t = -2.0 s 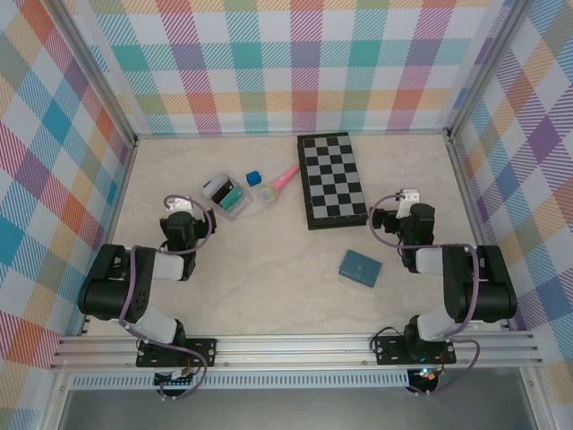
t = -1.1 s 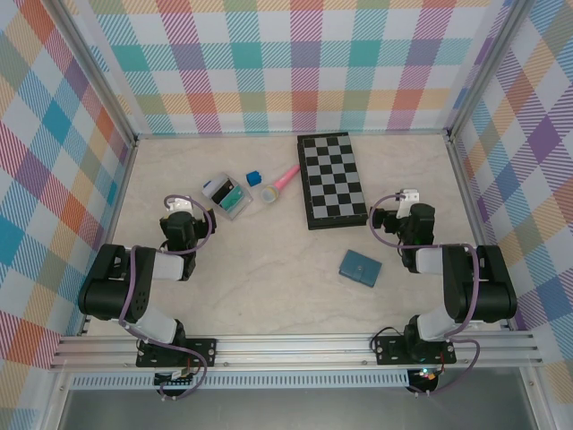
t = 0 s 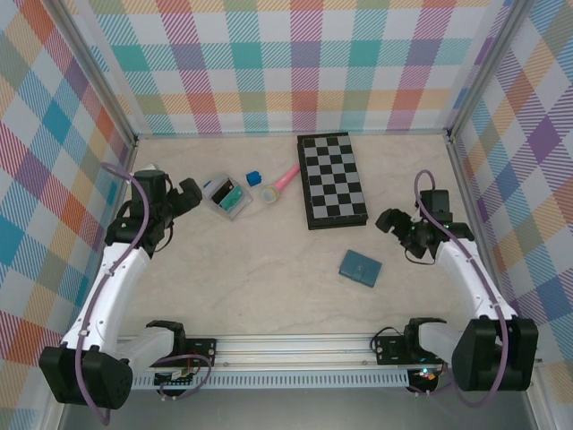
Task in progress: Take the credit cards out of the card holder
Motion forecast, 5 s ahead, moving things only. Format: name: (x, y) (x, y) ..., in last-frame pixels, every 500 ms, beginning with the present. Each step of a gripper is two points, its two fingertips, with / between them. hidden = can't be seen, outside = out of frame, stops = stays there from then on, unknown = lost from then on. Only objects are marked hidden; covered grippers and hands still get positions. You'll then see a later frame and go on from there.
blue card holder: (360, 268) (359, 268) (342, 266) (294, 262) (293, 262) (293, 262) (289, 262) stops
robot's left gripper: (164, 198)/(199, 200) (165, 204)/(200, 207) (174, 205)/(208, 209) (189, 212)/(220, 216) (237, 226)/(260, 236) (279, 237)/(288, 244) (281, 251)/(289, 256) (276, 267)/(283, 270) stops
robot's right gripper: (385, 221)/(408, 237) (369, 249)/(389, 261) (348, 253)/(366, 258) (295, 248)/(312, 246) (307, 238)/(329, 241) (298, 258)/(309, 262) (300, 256)/(308, 259) (294, 247)/(301, 248) (297, 240)/(307, 240) (293, 255)/(299, 256) (293, 256)/(299, 257)

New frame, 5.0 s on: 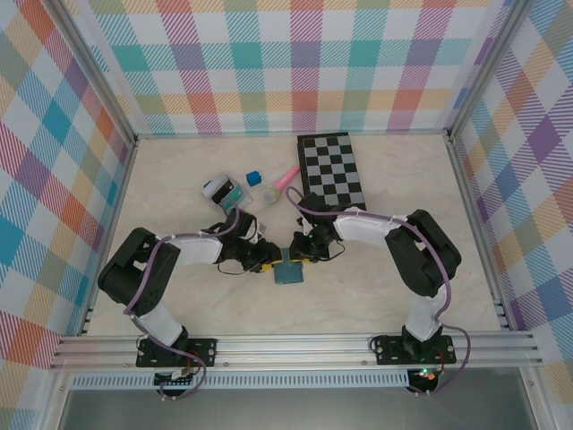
blue card holder: (287, 265) (287, 262) (287, 259) (287, 257) (287, 256) (287, 257) (283, 258) (281, 257) (272, 255) (257, 253) (261, 253)
robot's left gripper: (279, 266)/(284, 266) (281, 258)/(282, 258) (280, 257)/(281, 257) (280, 256)/(280, 256) (280, 256)/(280, 256) (278, 257)/(278, 257) (262, 250)/(276, 252) (229, 235)/(258, 237) (215, 247)/(243, 243) (208, 250)/(236, 246) (222, 254)/(245, 252)
robot's right gripper: (293, 256)/(299, 257) (295, 248)/(305, 248) (285, 249)/(295, 247) (287, 251)/(297, 249) (291, 247)/(299, 247) (308, 246)/(316, 246) (300, 247)/(303, 247) (299, 249)/(301, 249) (283, 239)/(284, 239) (262, 232)/(264, 232) (295, 243)/(297, 243)

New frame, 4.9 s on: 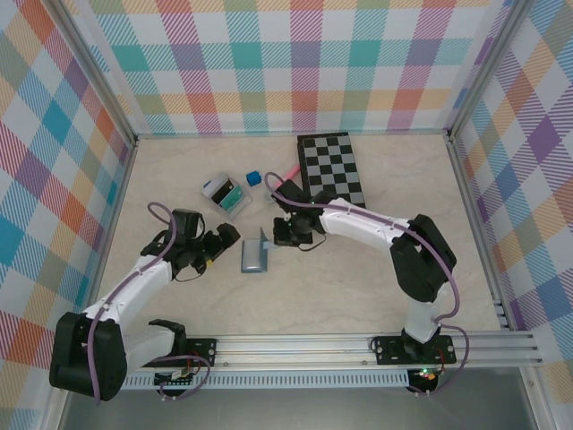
blue card holder: (257, 253) (272, 254) stops
robot's left gripper: (216, 252)/(242, 248) (240, 254)/(251, 253) (253, 250)/(263, 249) (258, 254)/(269, 254) (268, 253)/(276, 253) (283, 251)/(292, 252) (290, 255)/(299, 256) (291, 257)/(292, 257) (291, 258)/(291, 258) (266, 246)/(274, 246) (255, 254)/(266, 253)
robot's right gripper: (280, 237)/(282, 237) (309, 244)/(310, 244) (308, 246)/(310, 246) (308, 247)/(310, 247) (307, 247)/(310, 247) (312, 241)/(325, 243) (313, 237)/(324, 239) (301, 243)/(303, 243) (296, 246)/(297, 247) stops

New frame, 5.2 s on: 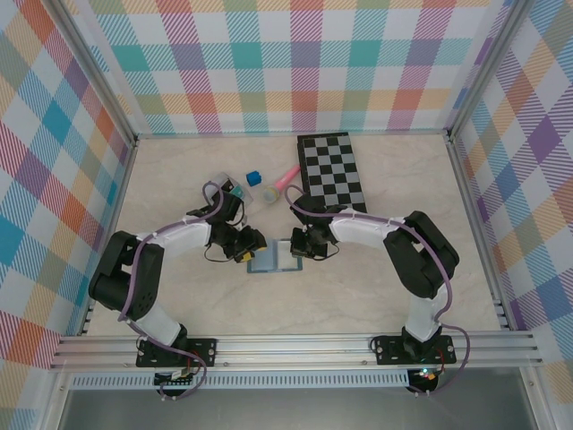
robot's left gripper: (258, 255)/(267, 255) (261, 256)/(270, 255) (268, 257)/(277, 256) (275, 255)/(281, 255) (277, 254)/(283, 253) (292, 253)/(298, 253) (292, 255)/(293, 255) (290, 254)/(291, 254) (260, 250)/(270, 250) (256, 258)/(267, 258) (262, 258)/(271, 258)
robot's right gripper: (298, 249)/(299, 250) (296, 249)/(298, 250) (295, 250)/(297, 250) (295, 249)/(297, 250) (299, 239)/(302, 239) (307, 238)/(312, 239) (301, 250)/(301, 250) (296, 255)/(296, 255) stops

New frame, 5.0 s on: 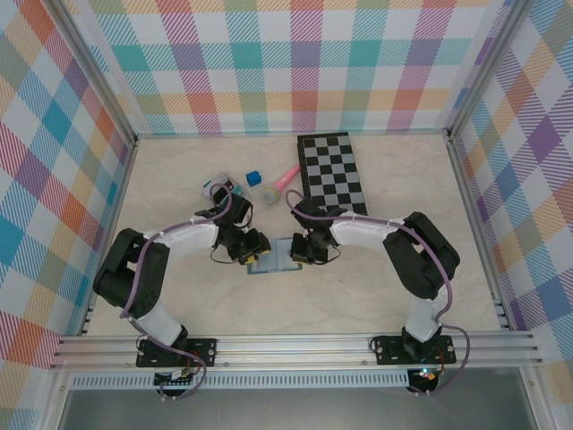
robot's left gripper: (261, 258)/(271, 258) (265, 258)/(273, 258) (267, 257)/(274, 258) (279, 251)/(284, 251) (280, 252)/(288, 252) (268, 244)/(282, 245) (274, 254)/(280, 253) (277, 257)/(282, 257) stops
robot's right gripper: (298, 257)/(298, 257) (298, 256)/(298, 256) (298, 256)/(298, 256) (298, 256)/(298, 256) (305, 251)/(306, 251) (297, 240)/(299, 240) (295, 252)/(295, 252) stops

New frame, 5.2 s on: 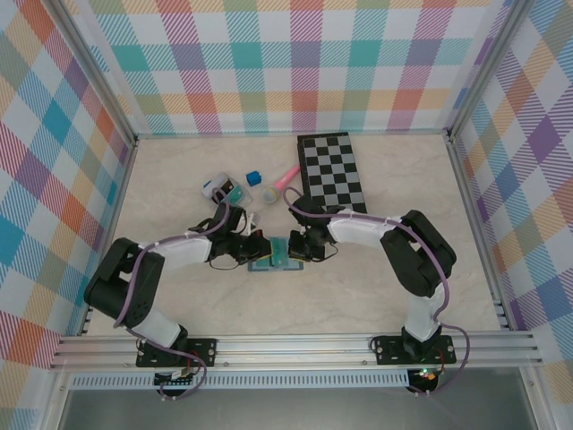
green credit card: (279, 252) (278, 238) (276, 222) (272, 212) (267, 211) (254, 210) (235, 207) (232, 203) (230, 199) stops
robot's left gripper: (275, 256)/(275, 256) (257, 247)/(257, 247) (264, 228)/(264, 228) (268, 217)/(268, 217) (266, 213)/(270, 213) (261, 216)/(261, 216) (233, 198)/(233, 198) (242, 190)/(242, 190) (240, 192)/(240, 192) (235, 189)/(238, 198) (224, 172)/(239, 187)
robot's right gripper: (294, 254)/(295, 254) (288, 240)/(295, 242) (282, 213)/(292, 221) (278, 206)/(279, 207) (270, 206)/(270, 207) (272, 209)/(279, 216) (301, 200)/(322, 208) (313, 210)/(336, 214) (315, 215)/(338, 219) stops

